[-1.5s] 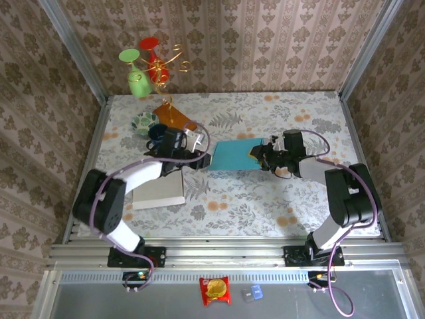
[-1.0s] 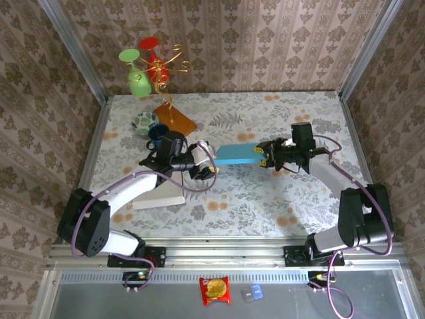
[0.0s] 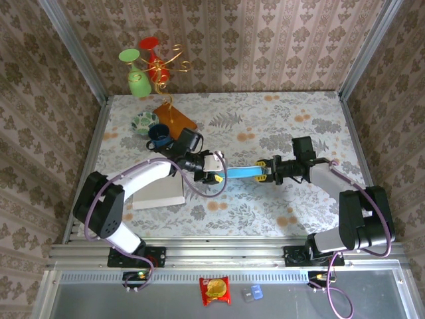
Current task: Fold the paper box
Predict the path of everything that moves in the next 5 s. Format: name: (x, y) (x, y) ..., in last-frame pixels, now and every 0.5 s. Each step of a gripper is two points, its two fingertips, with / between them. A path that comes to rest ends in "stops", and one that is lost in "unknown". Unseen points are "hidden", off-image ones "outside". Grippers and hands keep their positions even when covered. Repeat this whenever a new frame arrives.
robot's left gripper: (222, 166)/(222, 179) (224, 169)/(223, 176) (227, 166)/(228, 170) stops
robot's right gripper: (253, 169)/(254, 176) (257, 165)/(258, 179) (271, 149)/(272, 164) (275, 156)/(286, 164) (269, 156)/(277, 167) (266, 163)/(272, 172) (266, 162)/(275, 170) (280, 152)/(287, 153) (271, 158)/(279, 157) (272, 159)/(276, 158) (273, 158)/(273, 158)

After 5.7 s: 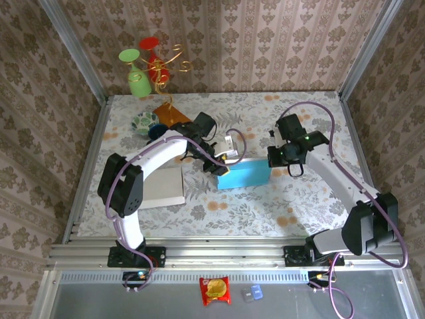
robot's left gripper: (228, 168)/(228, 172) (223, 159)/(225, 166) (215, 150)/(219, 152) (213, 159)/(218, 162) (211, 160)/(216, 164) (213, 163)/(217, 165) (214, 161)/(218, 163) (214, 163)/(218, 165) (212, 158)/(217, 160) (212, 162)/(217, 164) (212, 162)/(214, 163)

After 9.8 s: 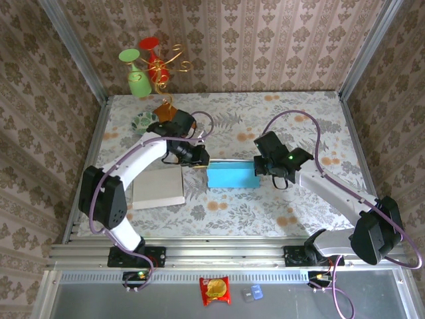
robot's left gripper: (205, 165)/(208, 165) (204, 154)/(210, 154) (203, 160)/(207, 160) (204, 161)/(208, 161) (206, 162)/(207, 162) (207, 161)/(207, 162) (206, 163)/(207, 163) stops
robot's right gripper: (262, 164)/(262, 164) (262, 164)/(262, 164) (262, 164)/(262, 164) (262, 164)/(262, 164) (262, 165)/(262, 165) (262, 165)/(262, 165) (262, 165)/(262, 165) (260, 168)/(263, 168) (259, 168)/(268, 175) (258, 161)/(259, 177) (256, 161)/(255, 175)

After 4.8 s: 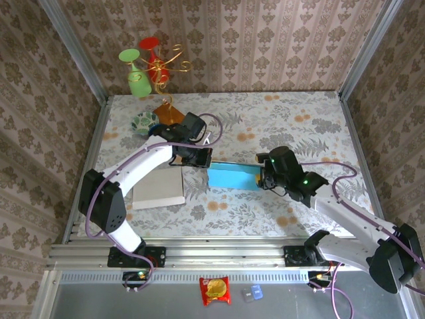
blue paper box: (234, 175) (234, 175) (234, 175) (234, 175) (234, 175) (234, 175) (234, 175) (234, 176) (234, 178) (233, 181) (234, 192)
robot's left gripper: (208, 165)/(208, 165) (207, 166)/(208, 166) (199, 163)/(205, 160) (209, 167)/(213, 157) (209, 170)/(213, 160) (208, 171)/(210, 163) (208, 171)/(209, 166) (209, 171)/(209, 170) (208, 170)/(208, 169) (207, 173)/(207, 172) (203, 194)/(204, 194)
robot's right gripper: (257, 159)/(256, 174) (255, 164)/(255, 174) (255, 165)/(255, 173) (255, 165)/(255, 173) (255, 165)/(255, 173) (255, 165)/(255, 173) (255, 165)/(255, 174) (255, 170)/(255, 175) (257, 166)/(260, 181) (261, 168)/(262, 186) (260, 187)/(263, 203)

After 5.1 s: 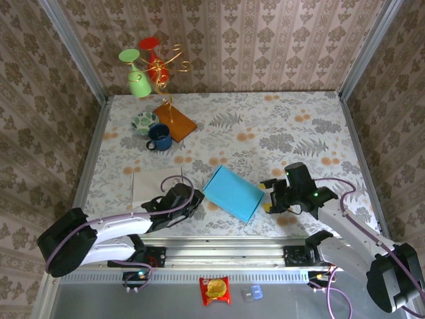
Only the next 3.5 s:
robot's left gripper: (202, 196)/(203, 195) (199, 196)/(203, 190) (148, 159)/(166, 143) (105, 169)/(130, 161) (112, 162)/(135, 157) (127, 151)/(150, 152) (130, 153)/(152, 153) unknown
robot's right gripper: (259, 188)/(263, 204) (263, 183)/(268, 199) (279, 157)/(297, 173) (292, 161)/(316, 166) (288, 148)/(312, 150) stops

